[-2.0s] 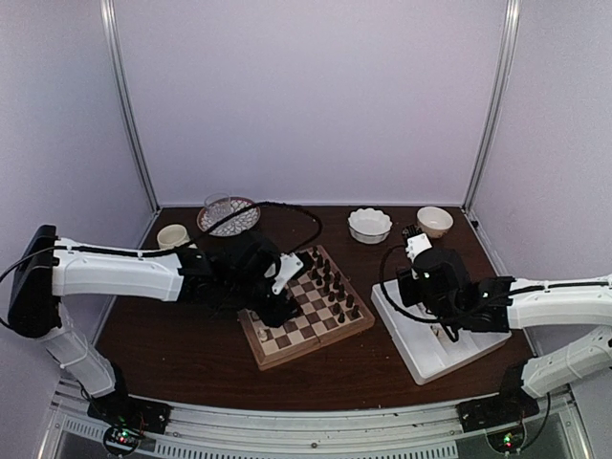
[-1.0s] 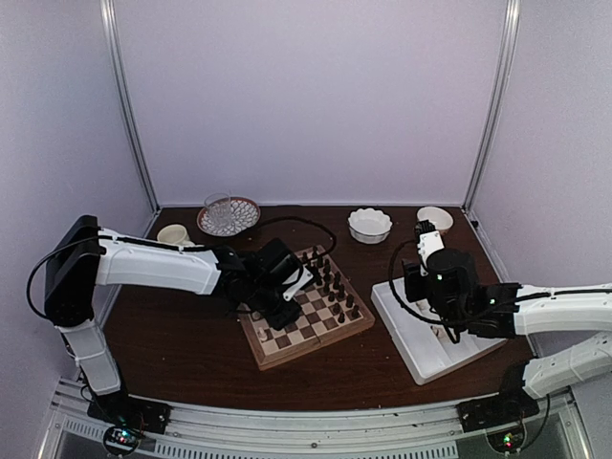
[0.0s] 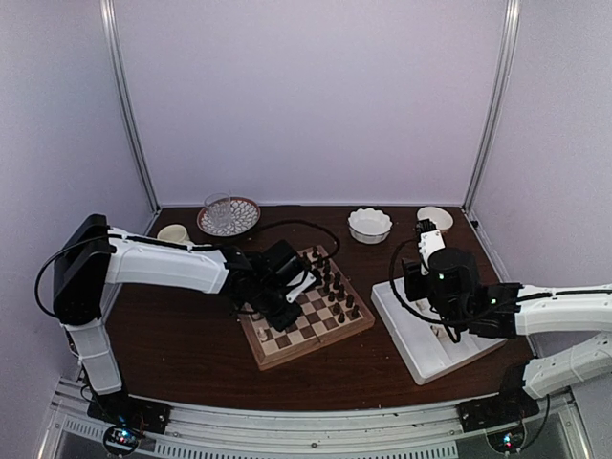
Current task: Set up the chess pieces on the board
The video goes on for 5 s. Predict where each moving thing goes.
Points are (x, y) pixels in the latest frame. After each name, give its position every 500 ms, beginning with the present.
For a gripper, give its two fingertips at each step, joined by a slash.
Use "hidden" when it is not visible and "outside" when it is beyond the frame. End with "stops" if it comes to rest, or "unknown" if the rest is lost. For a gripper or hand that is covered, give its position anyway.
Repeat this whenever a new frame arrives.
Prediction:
robot's left gripper: (289, 314)/(293, 318) (280, 306)/(283, 309) (270, 303)/(273, 305) (267, 304)/(270, 307) (267, 306)/(270, 309) (267, 306)/(271, 310) (266, 304)/(271, 309) (268, 304)/(271, 307) (266, 302)/(273, 309) (264, 287)/(273, 296) (250, 279)/(262, 291)
robot's right gripper: (403, 261)/(423, 257) (403, 261)/(422, 257) (403, 261)/(422, 257) (403, 261)/(422, 257) (403, 261)/(422, 257) (403, 261)/(422, 257) (403, 261)/(422, 257) (402, 261)/(422, 257) (402, 261)/(422, 257) (412, 260)/(428, 257) (417, 298)/(431, 294)

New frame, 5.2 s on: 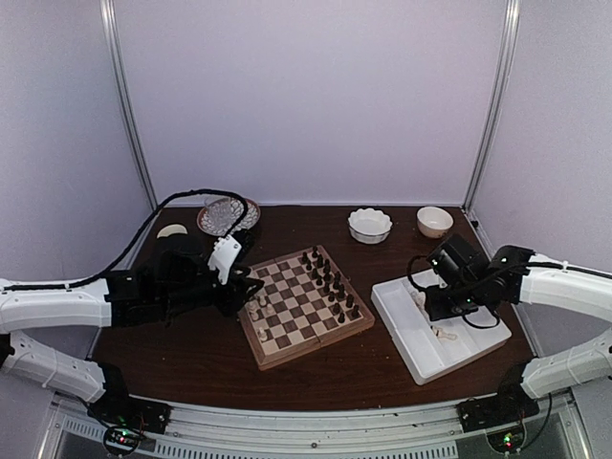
white pawn: (448, 336) (448, 336) (448, 336) (448, 336) hidden hidden hidden hidden (389, 289) (340, 295) (300, 317)
tall white chess piece: (437, 332) (437, 332) (437, 332) (437, 332) hidden hidden hidden hidden (384, 272) (332, 279) (287, 299)
robot's left gripper: (250, 272)/(262, 284) (251, 269)/(264, 281) (252, 271)/(265, 284) (252, 271)/(266, 284) (252, 272)/(266, 285) (254, 273)/(267, 286) (254, 274)/(267, 287) (254, 274)/(267, 287) (258, 277)/(273, 292) (275, 296)/(282, 320) (266, 302)/(272, 335)
robot's right gripper: (426, 307)/(442, 305) (453, 329)/(470, 334) (456, 329)/(468, 343) (447, 328)/(458, 346) (441, 324)/(451, 340) (445, 330)/(449, 338) (452, 314)/(454, 316) (449, 274)/(452, 276) (390, 268)/(393, 268) (330, 281)/(331, 280) (285, 299)/(286, 297)

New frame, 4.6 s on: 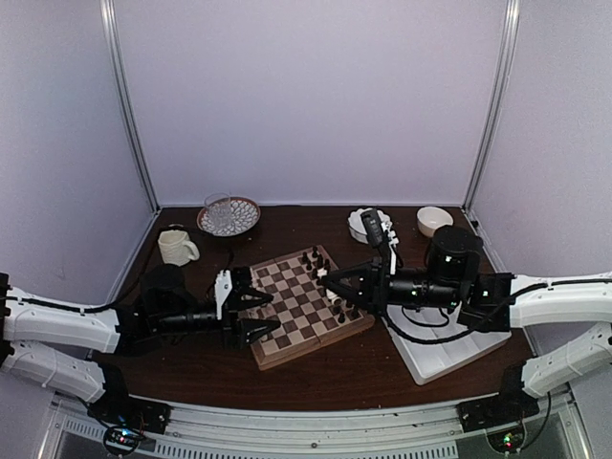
white pawn: (333, 296) (295, 320) (273, 321) (270, 320) (267, 319) (267, 319) (267, 319) (267, 319) (274, 317) (287, 311) (296, 296)
tall white chess piece: (324, 280) (281, 302) (260, 305) (257, 304) (254, 303) (254, 303) (254, 303) (254, 302) (282, 283) (359, 239) (418, 248)
robot's left gripper: (273, 299)/(280, 325) (266, 301)/(272, 336) (266, 304)/(271, 337) (268, 311)/(272, 339) (267, 310)/(270, 336) (267, 317)/(269, 329) (267, 316)/(269, 329) (267, 315)/(269, 325) (273, 313)/(274, 321) (285, 312)/(286, 318) (295, 297)/(296, 302)
robot's right gripper: (323, 281)/(324, 279) (279, 303)/(281, 301) (259, 306)/(260, 305) (252, 302)/(253, 301) (252, 303)/(253, 302) (252, 303)/(253, 302) (251, 303)/(252, 302) (252, 302)/(253, 300) (265, 296)/(267, 294) (364, 227)/(366, 226) (415, 255)/(418, 254)

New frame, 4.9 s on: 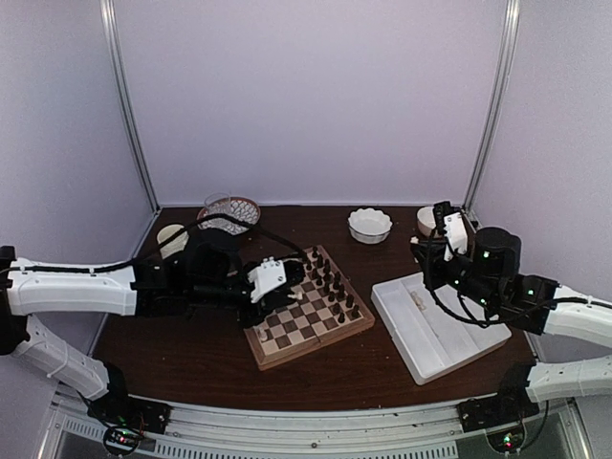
tall white chess piece: (416, 247) (425, 251) (430, 252) (431, 251) (431, 251) (431, 251) (430, 253) (427, 256) stops
robot's left gripper: (292, 297)/(294, 302) (290, 306)/(291, 310) (281, 306)/(281, 310) (269, 319)/(268, 324) (271, 319)/(271, 328) (276, 311)/(276, 329) (272, 277)/(281, 318) (273, 284)/(286, 304) (286, 302)/(295, 314) (281, 311)/(288, 321) (278, 315)/(284, 324)
robot's right gripper: (412, 247)/(416, 246) (422, 254)/(426, 253) (429, 251)/(433, 250) (429, 251)/(433, 251) (429, 252)/(433, 251) (429, 251)/(433, 251) (430, 251)/(433, 250) (426, 255)/(429, 254) (421, 260)/(425, 259) stops

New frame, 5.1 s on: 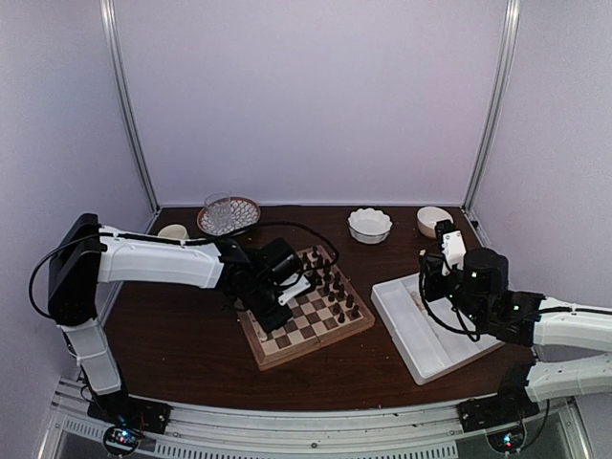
tall white chess piece: (424, 258) (424, 258) (424, 258) (422, 259) (406, 266) (358, 293) (349, 301) (340, 310) (334, 320) hidden hidden
robot's left gripper: (277, 316)/(283, 324) (276, 318)/(280, 323) (274, 316)/(277, 319) (272, 313)/(278, 321) (268, 299)/(278, 312) (272, 290)/(284, 306) (292, 285)/(305, 305) (314, 313)/(324, 323) (323, 315)/(329, 320) (326, 317)/(331, 321) (331, 319)/(334, 321)
robot's right gripper: (422, 259)/(425, 258) (422, 259)/(426, 258) (422, 259)/(426, 258) (422, 259)/(426, 258) (403, 264)/(406, 262) (351, 296)/(352, 293) (333, 314)/(334, 311) (341, 311)/(343, 307) (337, 321)/(338, 317) (332, 324)/(334, 320) (333, 324)/(335, 320)

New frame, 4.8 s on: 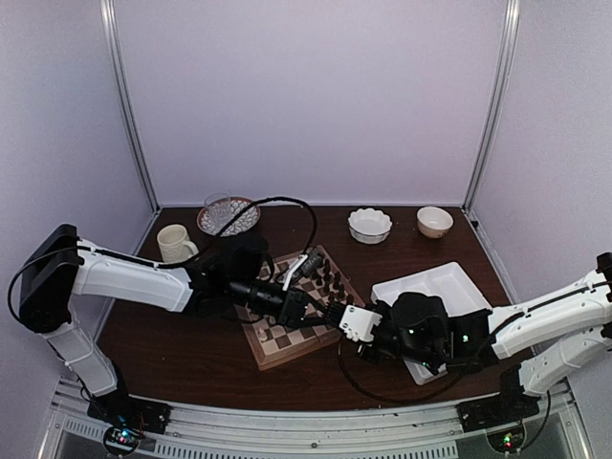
tall white chess piece: hidden hidden (331, 323) (316, 314) (289, 298) (255, 282) (226, 280) (224, 288) (234, 300) hidden hidden
robot's left gripper: (331, 319)/(334, 321) (330, 320)/(332, 322) (327, 318)/(330, 319) (311, 311)/(313, 313) (278, 291)/(282, 293) (247, 275)/(251, 277) (216, 277)/(221, 278) (217, 288)/(222, 290) (229, 297)/(234, 298) (239, 294)/(244, 296) (243, 297)/(248, 299)
robot's right gripper: (333, 324)/(335, 320) (332, 325)/(334, 320) (331, 323)/(339, 306) (341, 308)/(354, 291) (355, 292)/(370, 278) (360, 289)/(376, 275) (371, 278)/(389, 266) (373, 277)/(391, 265) stops

